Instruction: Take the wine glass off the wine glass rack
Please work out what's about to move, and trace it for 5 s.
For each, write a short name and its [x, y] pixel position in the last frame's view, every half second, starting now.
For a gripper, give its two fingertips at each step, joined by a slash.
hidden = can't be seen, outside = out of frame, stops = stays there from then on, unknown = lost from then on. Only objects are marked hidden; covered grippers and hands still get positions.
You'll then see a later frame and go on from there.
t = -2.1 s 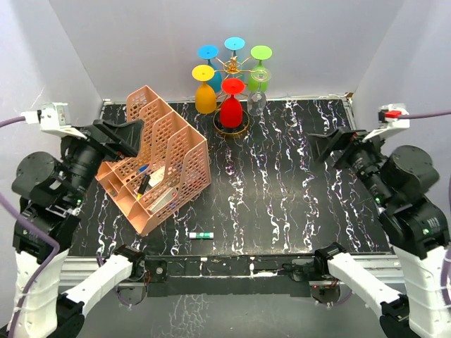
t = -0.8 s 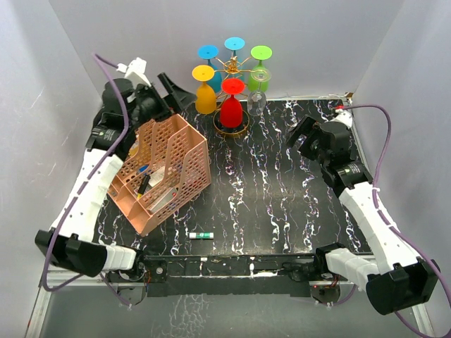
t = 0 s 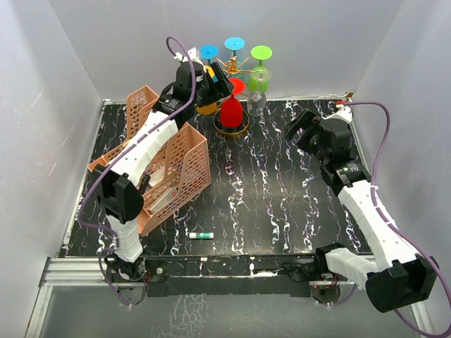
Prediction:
red wine glass: [231, 106] [231, 106] [226, 104] [220, 101] [220, 100] [221, 100] [223, 99] [221, 100] [219, 101] [216, 104] [223, 109]
robot's left gripper: [214, 95]/[232, 86] [219, 91]/[231, 86] [222, 88]/[228, 86] [224, 82]/[226, 81] [227, 81]/[228, 80] [229, 81]/[230, 80] [226, 79]/[227, 78] [221, 77]/[222, 76] [218, 80]/[218, 79] [212, 84]/[213, 83] [216, 87]/[217, 86]
robot's right gripper: [286, 126]/[307, 137] [285, 126]/[307, 137] [285, 126]/[307, 137] [285, 126]/[307, 137] [285, 126]/[307, 137] [286, 126]/[307, 137] [286, 126]/[308, 137] [287, 125]/[308, 137] [287, 125]/[308, 137] [286, 126]/[307, 137] [278, 132]/[297, 142]

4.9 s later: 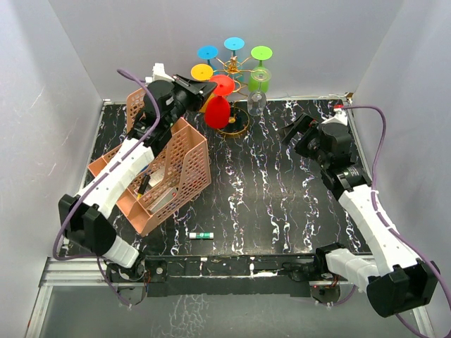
red wine glass: [218, 106] [238, 121] [242, 125] [244, 123] [246, 120] [250, 120] [264, 120] [312, 139] [326, 168] [331, 162] [336, 156]
robot's left gripper: [215, 84]/[215, 83] [227, 102]/[226, 102] [222, 107]/[221, 106] [221, 101]/[220, 100] [215, 100]/[214, 99] [214, 104]/[211, 102] [226, 120]/[207, 106] [230, 128]/[219, 113] [218, 130]/[225, 119] [196, 132]/[214, 129] [185, 127]/[209, 132]
robot's right gripper: [279, 130]/[299, 141] [264, 140]/[277, 149] [262, 147]/[270, 158] [266, 132]/[265, 140] [270, 129]/[266, 129] [272, 126]/[271, 126] [287, 119]/[287, 119] [323, 133]/[323, 134] [323, 158]/[324, 159] [332, 153]/[333, 153] [331, 143]/[332, 144]

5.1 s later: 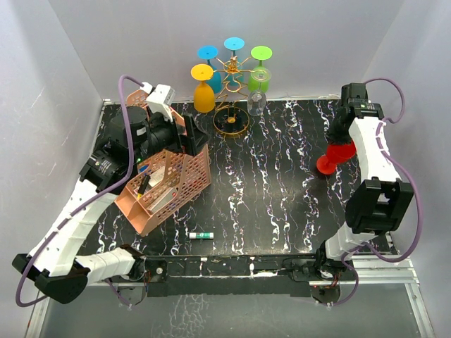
yellow wine glass: [204, 91] [204, 91] [204, 91] [204, 91] [204, 91] [204, 92] [204, 92] [203, 92] [201, 92] [198, 91] [194, 87]
robot's left gripper: [185, 129]/[210, 136] [182, 131]/[208, 141] [175, 129]/[202, 139] [173, 134]/[199, 141] [199, 110]/[226, 113] [184, 85]/[208, 80] [184, 70]/[205, 64] [189, 74]/[203, 70] [192, 72]/[200, 70] [194, 67]/[197, 66] [197, 65]/[198, 64]
robot's right gripper: [331, 143]/[332, 143] [331, 144]/[332, 144] [326, 145]/[334, 148] [320, 122]/[345, 132] [296, 133]/[315, 140] [290, 135]/[310, 138] stops

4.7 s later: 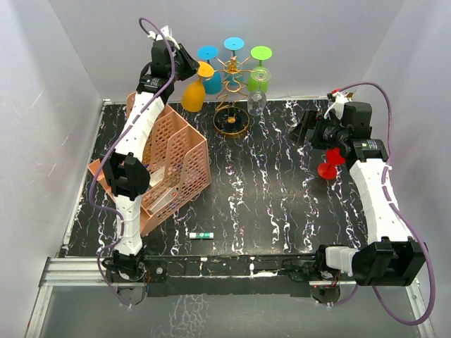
yellow wine glass: [196, 89] [194, 84] [200, 81] [199, 82] [198, 83] [194, 85] [171, 72] [170, 54] [217, 76] [260, 98] [275, 107]
robot's left gripper: [195, 66]/[197, 65] [198, 61]/[199, 60] [201, 56]/[201, 55] [206, 61]/[206, 61] [204, 62]/[204, 61] [190, 61]/[190, 60] [163, 45]/[163, 44] [158, 27]/[158, 27] [217, 53]/[216, 52] [242, 74]/[241, 73] [253, 83]/[252, 83]
robot's right gripper: [288, 136]/[309, 139] [289, 135]/[310, 138] [290, 135]/[311, 138] [290, 135]/[312, 138] [290, 135]/[312, 138] [290, 135]/[311, 138] [288, 135]/[309, 138] [283, 131]/[300, 137] [276, 137]/[283, 148] [285, 125]/[284, 125] [297, 123]/[291, 119]

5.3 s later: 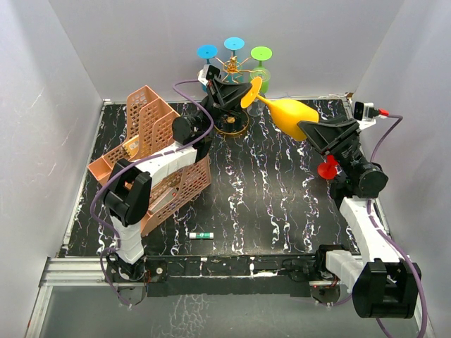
yellow wine glass: [285, 113] [289, 115] [300, 104] [317, 107] [327, 142] [329, 189] [339, 195] [349, 187] stops
robot's left gripper: [253, 84]/[252, 83] [258, 86]/[254, 84] [266, 103]/[253, 90] [266, 114]/[260, 101] [256, 122]/[264, 112] [227, 118]/[243, 116] [211, 115]/[232, 117] [202, 112]/[227, 118] [200, 112]/[227, 119] [199, 112]/[225, 119] [196, 111]/[223, 118]
robot's right gripper: [300, 120]/[297, 118] [303, 121]/[302, 121] [305, 113]/[304, 112] [333, 98]/[333, 98] [309, 148]/[310, 148] [319, 181]/[320, 181] [334, 183]/[335, 184] [345, 174]/[346, 174] stops

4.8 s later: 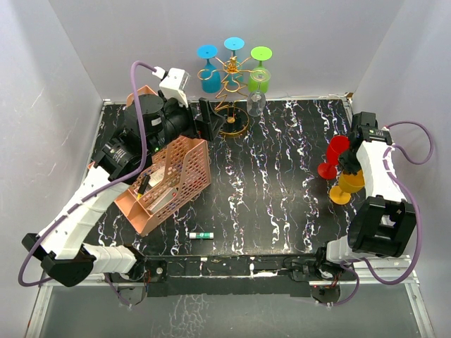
robot's left gripper: [198, 111]/[225, 118] [192, 110]/[219, 117] [188, 113]/[214, 119] [188, 123]/[212, 128] [187, 124]/[212, 128] [185, 119]/[211, 123] [186, 119]/[212, 123] [186, 119]/[212, 123] [184, 119]/[210, 123] stops
robot's right gripper: [345, 172]/[346, 173] [344, 171]/[348, 176] [351, 157]/[364, 172] [322, 134]/[341, 147] [287, 102]/[298, 114] [268, 78]/[278, 88] [268, 68]/[277, 78] [266, 71]/[273, 77] [265, 72]/[269, 74] [266, 70]/[269, 71] [265, 68]/[266, 69]

